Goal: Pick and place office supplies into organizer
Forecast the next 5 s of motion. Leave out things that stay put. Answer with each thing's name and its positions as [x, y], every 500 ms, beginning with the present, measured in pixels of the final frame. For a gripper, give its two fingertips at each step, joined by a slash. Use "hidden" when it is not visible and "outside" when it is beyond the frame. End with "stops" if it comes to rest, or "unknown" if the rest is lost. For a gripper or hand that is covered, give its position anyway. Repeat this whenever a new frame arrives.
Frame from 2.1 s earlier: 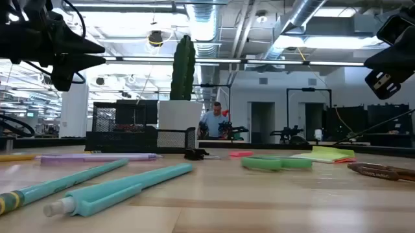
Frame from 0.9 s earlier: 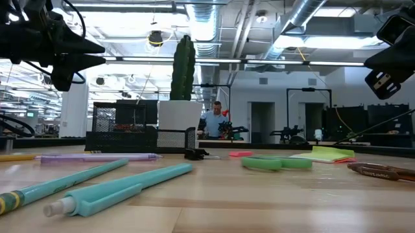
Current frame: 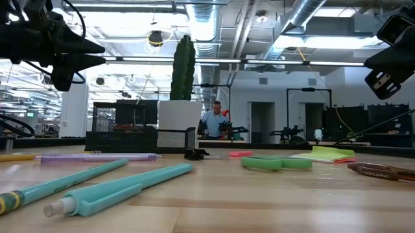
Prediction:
robot's left gripper: [106, 60]/[105, 52] [106, 60]/[105, 52] [106, 60]/[105, 52] [106, 60]/[105, 52] [105, 55]/[106, 47] outside outside outside outside stops
robot's right gripper: [366, 64]/[366, 64] [366, 64]/[366, 64] [366, 64]/[366, 64] [366, 64]/[366, 64] [366, 64]/[366, 64] [366, 64]/[366, 64] outside outside outside [293, 48]/[294, 51] [312, 119]/[316, 121]

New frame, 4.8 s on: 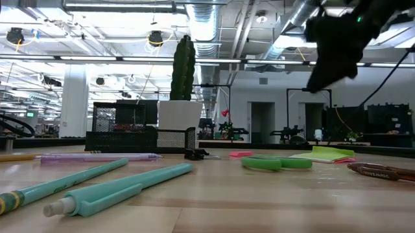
yellow and pink sticky notes: [326, 155] [326, 155] [320, 156] [299, 152] [221, 62] [187, 84] [167, 116] [170, 134] [173, 148] stops
robot's left gripper: outside outside outside outside outside outside outside outside [137, 19]/[141, 8] [145, 90]/[149, 82] [129, 114]/[132, 98]
robot's right gripper: [308, 93]/[311, 97] [321, 141]/[325, 142] [321, 164]/[325, 163] [308, 157]/[309, 157] [220, 41]/[220, 41] [189, 88]/[189, 88] [178, 112]/[180, 113] [191, 99]/[195, 101] [221, 16]/[222, 20] outside outside

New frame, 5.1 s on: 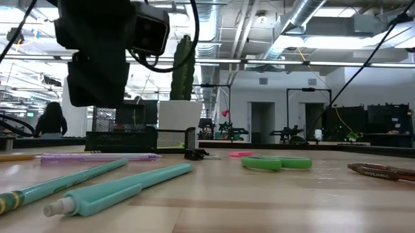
green-handled scissors: [276, 162] [276, 162] [276, 162] [276, 162] [275, 162] [275, 163] [280, 163] [280, 162] [274, 162] [223, 117] [210, 63]
robot's left gripper: [126, 106]/[128, 87] [162, 84]/[168, 64] [221, 78]/[231, 69] [232, 143]/[245, 140] [235, 152]/[250, 149] [223, 162]/[237, 161] [237, 155]/[252, 152] [241, 153]/[256, 150] [235, 180]/[250, 179] [209, 145]/[209, 145] [202, 59]/[203, 59]

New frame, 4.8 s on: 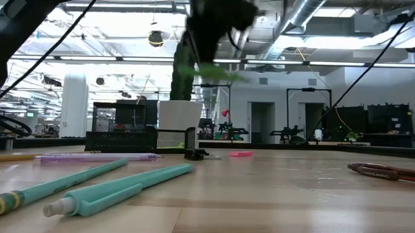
green-handled scissors: [210, 73] [209, 47] [141, 35] [109, 45] [96, 55] [95, 64] [93, 73] [90, 77] stops
robot's left gripper: [203, 75]/[203, 75] [199, 51]/[199, 51] [133, 40]/[133, 40] [73, 47]/[73, 47] [96, 40]/[96, 40] [85, 50]/[86, 49] [89, 58]/[96, 56] [90, 63]/[98, 61] [123, 27]/[123, 26] [101, 17]/[101, 17] [102, 49]/[102, 49]

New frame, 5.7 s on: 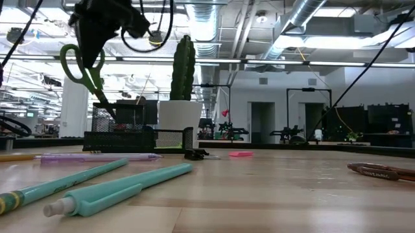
yellow and pink sticky notes: [171, 148] [171, 148] [171, 148] [171, 148] [171, 148] [171, 148] [171, 148] [171, 148] [199, 142] [198, 150] [197, 150]
green-handled scissors: [88, 76] [80, 78] [77, 78] [77, 78] [77, 78] [76, 78] [76, 78] [75, 78] [113, 54] [110, 78] [115, 83]
black mesh desk organizer: [134, 131] [134, 131] [134, 131] [134, 131] [134, 131] [134, 131] [134, 131] [134, 131] [166, 122] [161, 132] [160, 132]
robot's left gripper: [85, 67]/[85, 67] [115, 51]/[115, 51] [106, 18]/[108, 14] [101, 36]/[105, 30] [91, 55]/[91, 53] [98, 50]/[99, 47] [97, 54]/[97, 52] [63, 66]/[62, 66] [103, 41]/[103, 40] [101, 62]/[101, 61] [108, 61]/[107, 61]

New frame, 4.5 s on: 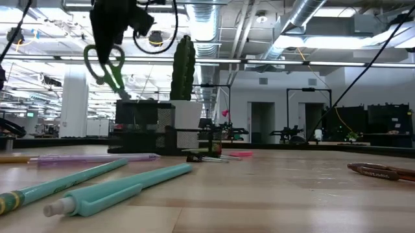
green-handled scissors: [110, 78] [115, 83] [121, 89] [124, 93] stops
robot's left gripper: [101, 62]/[101, 61] [108, 61]/[107, 61] [115, 76]/[114, 75] [152, 23]/[156, 18] outside [61, 59]/[61, 54] [31, 118]/[30, 116] [25, 147]/[25, 146] [32, 149]/[32, 149] [21, 164]/[21, 165] [30, 166]/[30, 167]

